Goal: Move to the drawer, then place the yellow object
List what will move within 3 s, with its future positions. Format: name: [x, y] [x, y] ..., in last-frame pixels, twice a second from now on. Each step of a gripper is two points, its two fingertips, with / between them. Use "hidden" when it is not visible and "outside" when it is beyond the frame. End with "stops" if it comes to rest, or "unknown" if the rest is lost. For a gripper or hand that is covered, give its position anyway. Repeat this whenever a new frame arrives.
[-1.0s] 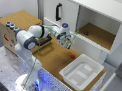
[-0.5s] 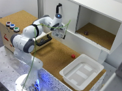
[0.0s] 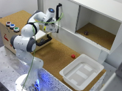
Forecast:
yellow cube: [45, 28] [38, 32] hidden hidden [32, 38] stops
gripper: [47, 28]/[45, 27] [38, 31]/[35, 31] [35, 34]/[32, 35] [36, 34]/[31, 35] [37, 30]/[31, 33] [39, 29]/[33, 31] [39, 29]/[33, 31]

